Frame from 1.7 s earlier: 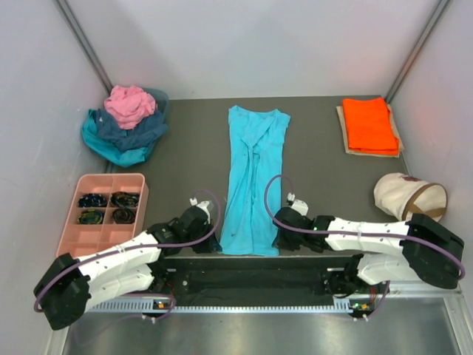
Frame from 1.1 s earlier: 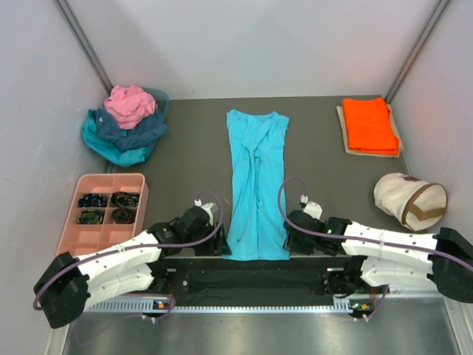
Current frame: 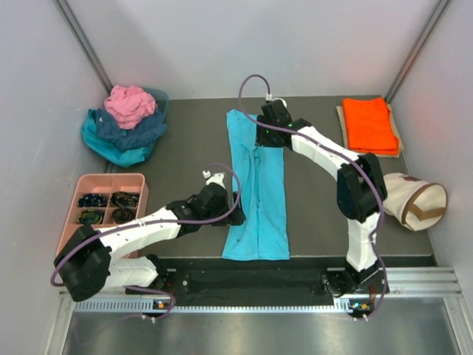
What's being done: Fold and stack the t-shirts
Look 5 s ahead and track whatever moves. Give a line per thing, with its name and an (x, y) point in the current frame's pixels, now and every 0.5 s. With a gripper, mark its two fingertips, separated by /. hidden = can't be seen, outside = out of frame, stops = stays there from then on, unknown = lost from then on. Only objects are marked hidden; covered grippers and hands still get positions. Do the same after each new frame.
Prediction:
robot's left gripper: (221, 218)/(244, 218) (214, 208)/(236, 205) (210, 204)/(232, 200) (210, 205)/(232, 201) (210, 207)/(232, 202) (212, 208)/(234, 203) (213, 210)/(235, 205) stops
robot's right gripper: (257, 143)/(267, 144) (251, 143)/(259, 142) (246, 145)/(254, 144) (247, 152)/(254, 151) (252, 153)/(252, 153) (259, 153)/(259, 153) (263, 154)/(263, 154) (266, 146)/(267, 146) (268, 148)/(275, 148) (259, 137)/(266, 136) (259, 145)/(266, 144)

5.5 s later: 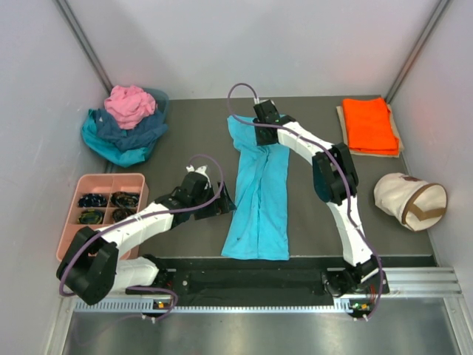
robot's left gripper: (214, 213)/(235, 208) (214, 213)/(235, 208) (214, 214)/(235, 208) (214, 214)/(235, 208) (215, 214)/(235, 208) (215, 214)/(235, 209) (215, 215)/(236, 210) (216, 206)/(237, 201) (222, 136)/(240, 129) (220, 131)/(235, 124) (225, 129)/(239, 122)
robot's right gripper: (260, 143)/(265, 142) (261, 143)/(267, 142) (261, 141)/(267, 140) (264, 139)/(264, 139) (273, 138)/(273, 138) (278, 142)/(278, 142) (284, 150)/(284, 150) (283, 156)/(295, 156) (298, 141)/(311, 143) (295, 127)/(305, 132) (289, 126)/(296, 132)

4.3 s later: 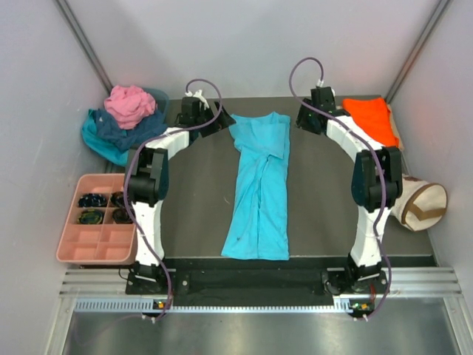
turquoise t-shirt: (259, 187) (259, 187) (259, 187) (259, 187) (259, 187) (259, 186) (258, 179) (258, 175) stops
robot's left gripper: (219, 130)/(235, 122) (224, 129)/(238, 122) (227, 129)/(239, 123) (229, 129)/(240, 124) (237, 130)/(237, 130) (238, 125)/(238, 125) (229, 120)/(229, 120) (228, 115)/(229, 115) (220, 112)/(228, 105) (215, 129)/(227, 121) (240, 128)/(255, 126)
robot's right gripper: (296, 125)/(307, 129) (291, 127)/(300, 133) (287, 123)/(294, 129) (285, 126)/(287, 127) (284, 126)/(284, 126) (283, 120)/(283, 120) (284, 117)/(284, 117) (285, 115)/(285, 115) (290, 108)/(292, 115) (279, 115)/(289, 120) (279, 164)/(291, 167)

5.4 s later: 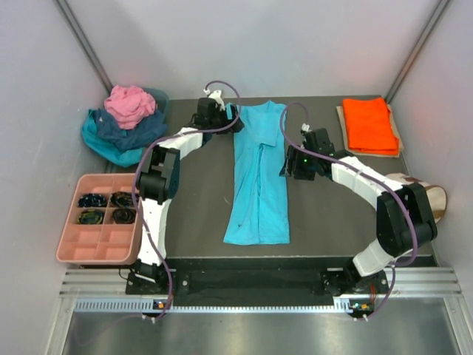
robot's left gripper: (224, 127)/(243, 125) (217, 114)/(235, 112) (240, 121)/(257, 119) (237, 123)/(254, 121) (234, 122)/(251, 120) stops
robot's right gripper: (281, 174)/(293, 177) (279, 175)/(292, 178) (279, 177)/(291, 180) (279, 182)/(290, 185) (267, 183)/(278, 184) (259, 186)/(262, 186) (252, 187)/(258, 186) (252, 188)/(259, 187) (253, 190)/(259, 190) stops

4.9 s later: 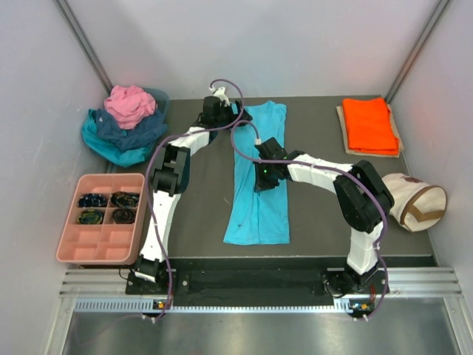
robot's right gripper: (255, 190)/(256, 190) (258, 195)/(258, 195) (256, 193)/(261, 192) (254, 193)/(260, 192) (253, 193)/(257, 193) (253, 196)/(258, 195) (254, 197)/(257, 196) (256, 197)/(256, 197) (258, 196)/(258, 196) (261, 199)/(261, 199) (262, 199)/(262, 199)

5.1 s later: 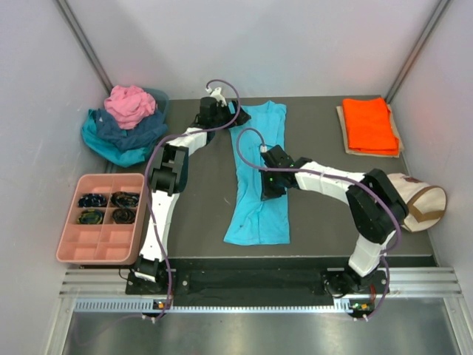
robot's left gripper: (234, 121)/(249, 117) (233, 121)/(248, 117) (223, 131)/(239, 126) (215, 149)/(235, 145) (211, 209)/(233, 206) (218, 235)/(239, 234) (229, 243)/(243, 243) (231, 244)/(244, 244) (235, 243)/(238, 243) (236, 242)/(236, 242) (231, 240)/(250, 243)
robot's right gripper: (262, 199)/(262, 199) (263, 199)/(271, 199) (278, 214)/(289, 214) (284, 219)/(296, 219) (285, 227)/(296, 229) (279, 233)/(290, 234) (278, 235)/(289, 237) (281, 237)/(292, 238) (286, 236)/(287, 236) stops

